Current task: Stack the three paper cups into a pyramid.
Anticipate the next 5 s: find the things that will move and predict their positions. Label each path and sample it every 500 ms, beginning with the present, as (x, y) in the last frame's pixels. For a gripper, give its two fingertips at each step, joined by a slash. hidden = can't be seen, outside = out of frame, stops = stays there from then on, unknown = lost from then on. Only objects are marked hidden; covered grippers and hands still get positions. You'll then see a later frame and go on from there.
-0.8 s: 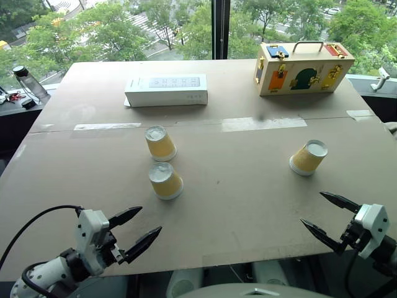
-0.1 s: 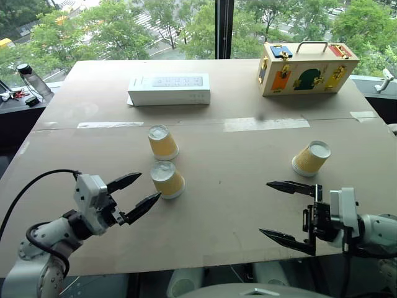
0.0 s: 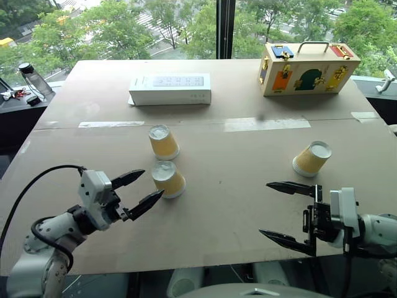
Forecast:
yellow paper cup: (167, 180) (174, 178) (222, 155) (240, 156) stops
yellow paper cup: (163, 143) (163, 143) (163, 143) (163, 143) (163, 143) (163, 143) (163, 143) (176, 143) (200, 150) (212, 158) (210, 158)
left gripper: (145, 170)/(164, 189) (163, 166)/(179, 180) (216, 140)/(230, 155) (237, 142)/(249, 157) (231, 135)/(244, 153) (154, 146)/(173, 155) (149, 130)/(168, 141) (167, 127)/(184, 138) (193, 134)/(208, 147) (208, 143)/(221, 158) (206, 140)/(220, 161)
right gripper: (266, 184)/(259, 230) (273, 189)/(263, 232) (282, 190)/(266, 230) (297, 194)/(275, 226) (301, 189)/(277, 220) (287, 177)/(266, 210) (284, 178)/(264, 211) (285, 181)/(264, 214) (287, 185)/(266, 217) (292, 185)/(269, 217) (297, 181)/(272, 210)

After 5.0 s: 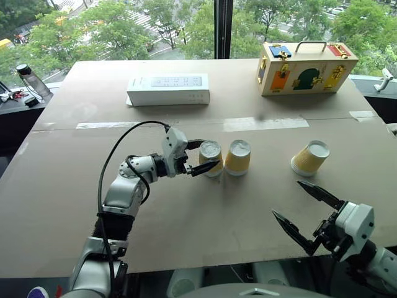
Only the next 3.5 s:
yellow paper cup: (311, 158) (311, 157) (311, 156) (281, 139) (232, 121) (227, 131) (229, 133) (226, 134)
left gripper: (206, 140)/(220, 161) (202, 150)/(214, 176) (198, 160)/(208, 192) (174, 168)/(184, 197) (135, 172)/(147, 195) (127, 173)/(139, 196) (135, 172)/(151, 190) (140, 181)/(158, 194)
right gripper: (297, 181)/(272, 210) (307, 166)/(285, 186) (318, 151)/(298, 162) (293, 122)/(275, 133) (241, 97)/(224, 117) (237, 111)/(223, 133) (262, 125)/(249, 154) (288, 151)/(276, 181)

